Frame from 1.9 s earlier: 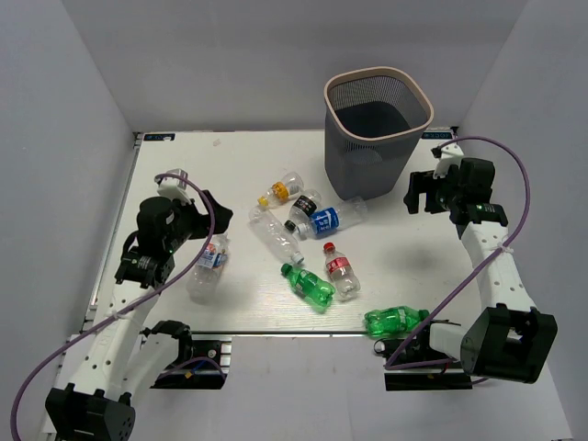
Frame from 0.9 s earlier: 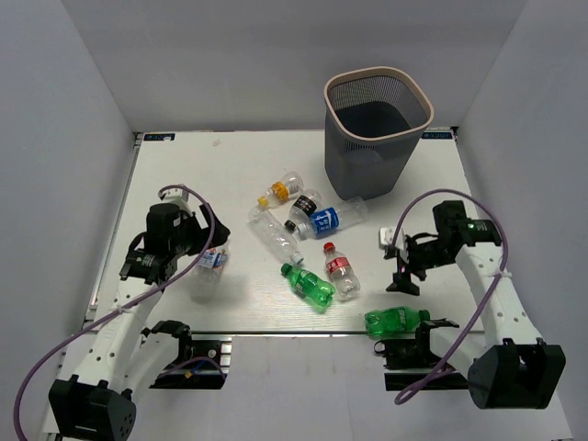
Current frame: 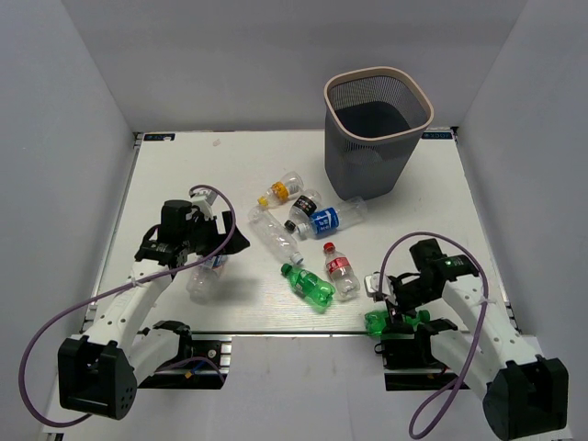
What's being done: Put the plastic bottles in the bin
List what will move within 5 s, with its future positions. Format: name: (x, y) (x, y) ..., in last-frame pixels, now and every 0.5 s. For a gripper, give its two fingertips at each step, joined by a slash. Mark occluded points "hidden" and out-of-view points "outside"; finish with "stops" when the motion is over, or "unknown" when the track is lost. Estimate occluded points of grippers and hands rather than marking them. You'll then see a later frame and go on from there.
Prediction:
green plastic bottle: (395, 322) (397, 313) (392, 270) (370, 144) (365, 122) (370, 141) (371, 156) (369, 156) (368, 156) (371, 156) (374, 155)
clear bottle with blue and orange label: (209, 266) (209, 266) (209, 266) (209, 266) (209, 266) (209, 267) (223, 231) (284, 128) (337, 84) (362, 142) (366, 153)
robot's left gripper: (225, 244)/(248, 243) (224, 241)/(248, 240) (228, 231)/(249, 230) (203, 219)/(230, 216) (193, 237)/(223, 233) (196, 245)/(225, 243) (209, 252)/(226, 253) (281, 122)/(295, 125) (337, 65)/(342, 65) (353, 83)/(365, 79) (239, 135)/(268, 131)
robot's right gripper: (382, 332)/(375, 301) (386, 326)/(379, 305) (376, 279)/(375, 258) (348, 138)/(361, 114) (343, 59)/(363, 45) (359, 89)/(384, 73) (355, 184)/(358, 178) (360, 261)/(364, 244) (359, 264)/(364, 251) (353, 265)/(363, 248) (332, 268)/(347, 256)

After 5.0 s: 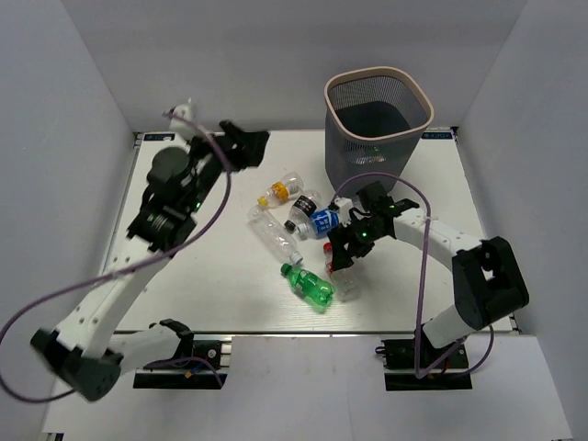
clear bottle with red label and cap: (341, 272) (347, 270) (334, 197) (345, 87) (357, 132) (362, 152) stops
clear unlabelled bottle: (275, 235) (275, 235) (275, 235) (275, 235) (277, 236) (278, 238) (277, 154) (330, 83) (350, 92) (356, 123) (358, 137)
robot's left gripper: (239, 135)/(268, 131) (237, 228)/(262, 212) (248, 235)/(272, 218) (258, 234)/(282, 218) (264, 242)/(290, 229) (273, 245)/(288, 240) (277, 164)/(295, 158) (341, 82)/(359, 77) (335, 86)/(367, 79) (234, 190)/(266, 183) (220, 237)/(252, 229)
robot's right gripper: (332, 268)/(347, 256) (336, 271)/(350, 261) (323, 204)/(334, 183) (332, 82)/(356, 71) (355, 107)/(386, 93) (340, 187)/(358, 168) (345, 263)/(349, 245) (347, 280)/(349, 256) (340, 277)/(340, 249) (323, 291)/(319, 264) (320, 283)/(319, 265)

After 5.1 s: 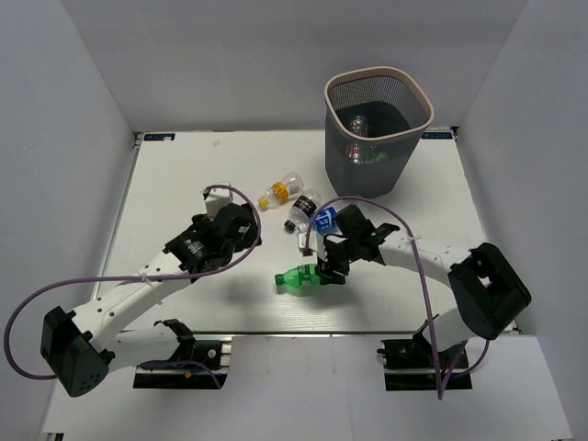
green plastic bottle: (306, 276) (295, 137) (359, 72) (364, 143) (357, 132) stops
small bottle with orange label and yellow cap: (281, 190) (281, 190) (281, 190) (281, 190) (280, 190) (286, 171) (318, 136) (352, 104) (356, 136) (356, 149) (356, 149)
clear bottle with blue label: (333, 219) (333, 219) (333, 219) (333, 219) (333, 219) (333, 219) (333, 219) (333, 219) (333, 219) (333, 219) (335, 235)
robot's left gripper: (220, 237)/(252, 230) (225, 228)/(258, 230) (254, 192)/(283, 202) (261, 177)/(287, 188) (266, 187)/(288, 197) (277, 179)/(290, 184) (320, 73)/(331, 81) (347, 87)/(360, 90) (312, 89)/(334, 93) (246, 222)/(272, 223) (237, 232)/(263, 232)
robot's right gripper: (320, 282)/(319, 264) (308, 152)/(321, 130) (361, 90)/(383, 78) (368, 117)/(397, 102) (365, 162)/(389, 146) (361, 231)/(369, 207) (364, 260)/(367, 232) (362, 263)/(367, 235) (354, 252)/(355, 222) (344, 226)/(342, 199) (336, 226)/(330, 211)

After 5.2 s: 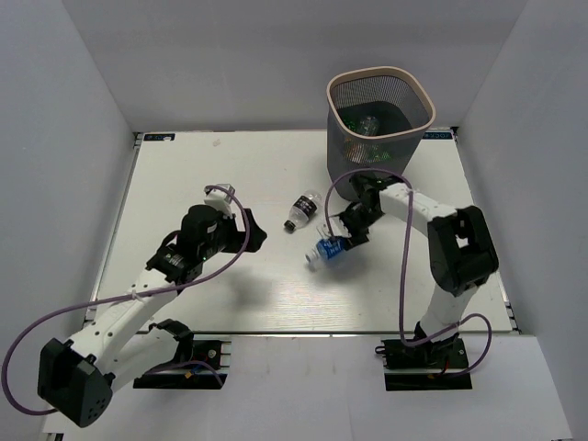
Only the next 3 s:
clear bottle with blue label: (337, 244) (347, 179) (358, 94) (375, 128) (372, 132) stops
small bottle with black label and cap: (303, 209) (303, 209) (303, 209) (303, 209) (301, 198) (320, 143) (371, 89)
robot's left gripper: (239, 232)/(265, 234) (253, 219)/(278, 227) (277, 193)/(299, 205) (303, 192)/(324, 206) (301, 201)/(319, 213) (313, 91)/(338, 105) (372, 81)/(390, 92)
robot's right gripper: (345, 248)/(335, 233) (332, 196)/(333, 173) (348, 90)/(370, 70) (374, 113)/(394, 101) (379, 156)/(395, 146) (374, 219)/(374, 219) (372, 249)/(372, 249)

